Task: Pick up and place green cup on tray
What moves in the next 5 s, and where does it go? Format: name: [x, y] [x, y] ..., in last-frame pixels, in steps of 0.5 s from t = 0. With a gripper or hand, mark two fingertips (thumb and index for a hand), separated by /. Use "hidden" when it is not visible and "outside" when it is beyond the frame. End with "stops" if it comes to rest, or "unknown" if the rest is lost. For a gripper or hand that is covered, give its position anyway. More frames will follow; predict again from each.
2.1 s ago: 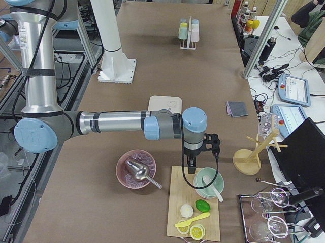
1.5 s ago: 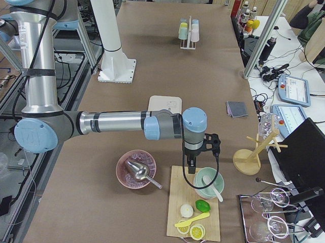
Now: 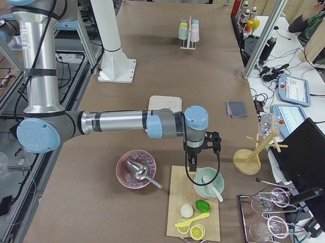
seated person's hand: [322, 6]/[324, 4] [323, 9]/[324, 7] [323, 13]/[324, 10] stops
robot's left gripper: outside/[177, 0] outside/[178, 1] outside/[183, 4] [190, 7]/[186, 12] [189, 15]/[181, 21] [179, 26]/[170, 30] [179, 28]/[169, 29] [180, 30]/[170, 29] [182, 32]/[173, 30] [181, 34]/[172, 32] [183, 35]/[175, 32]
robot's right gripper: [191, 151]/[192, 168] [191, 150]/[192, 167] [193, 140]/[193, 156] [189, 122]/[187, 137] [180, 118]/[178, 132] [170, 121]/[169, 135] [167, 125]/[166, 138] [164, 126]/[162, 138] [163, 128]/[162, 138] [162, 130]/[162, 138] [163, 132]/[162, 139]

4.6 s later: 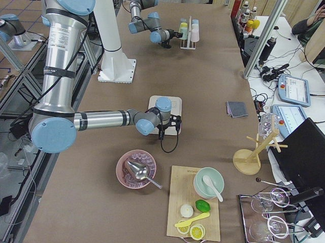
pale green cup: [183, 33] [183, 33] [183, 33] [183, 33] [184, 33] [184, 32] [184, 32] [184, 32] [183, 30] [183, 26] [182, 23]
cream rectangular tray: [165, 115] [165, 115] [165, 115] [170, 109] [178, 102] [183, 94] [184, 84] [184, 74] [183, 71] [183, 72] [187, 74]
robot's left gripper: [181, 35]/[173, 32] [184, 35]/[176, 33] [185, 36]/[178, 33] [187, 35]/[180, 32] [187, 35]/[180, 32] [186, 34]/[179, 31] [186, 34]/[181, 31] [186, 34]/[181, 31] [186, 31]/[180, 28] [185, 27]/[179, 24] [185, 23]/[179, 21]
robot's right gripper: [162, 131]/[162, 139] [163, 132]/[162, 139] [162, 135]/[162, 136] [166, 130]/[166, 130] [172, 119]/[172, 120] [188, 110]/[188, 111] [192, 96]/[192, 97] [185, 86]/[184, 87] [181, 85]/[181, 85] [181, 86]/[181, 86] [188, 89]/[188, 89]

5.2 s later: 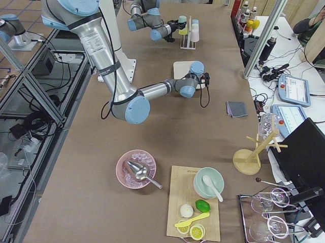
pale green cup: [182, 21] [182, 32] [181, 42] [187, 48] [193, 52] [200, 54] hidden hidden hidden hidden [197, 67]
robot's left gripper: [185, 23]/[178, 21] [181, 31]/[175, 34] [181, 40]/[175, 46] [183, 46]/[180, 54] [193, 52]/[192, 58] [200, 56]/[199, 61] [199, 59]/[197, 65] [197, 63]/[196, 68] [197, 65]/[196, 70] stops
robot's right gripper: [190, 89]/[190, 89] [194, 87]/[194, 87] [195, 85]/[195, 86] [195, 85]/[195, 85] [197, 82]/[197, 89] [203, 79]/[203, 91] [204, 82]/[207, 95] [203, 92]/[210, 103] [191, 112]/[196, 126] [188, 136]/[189, 152] [187, 144]/[185, 161]

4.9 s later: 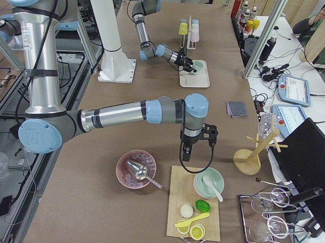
seated person's hand: [323, 14]/[324, 12] [323, 14]/[324, 12] [323, 14]/[324, 11] [322, 13]/[324, 10] [322, 13]/[324, 9] [322, 13]/[324, 10] [322, 11]/[324, 8] [322, 8]/[324, 4] [321, 7]/[324, 5] [321, 9]/[323, 6] [320, 10]/[323, 8]
robot's left gripper: [196, 67]/[195, 72] [194, 68]/[194, 73] [192, 67]/[191, 73] [190, 65]/[189, 72] [189, 62]/[187, 68] [189, 52]/[187, 57] [199, 35]/[196, 40] [204, 15]/[203, 20] [193, 4]/[191, 8] outside/[181, 1] outside
robot's right gripper: [187, 142]/[186, 159] [187, 149]/[186, 166] stops

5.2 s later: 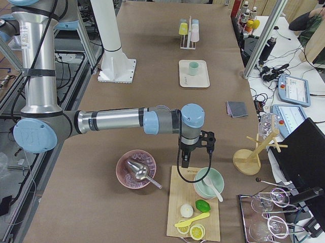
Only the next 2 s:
seated person's hand: [320, 10]/[323, 8] [312, 18]/[313, 17] [305, 26]/[303, 26] [298, 32]/[295, 33] [296, 33]/[293, 35]

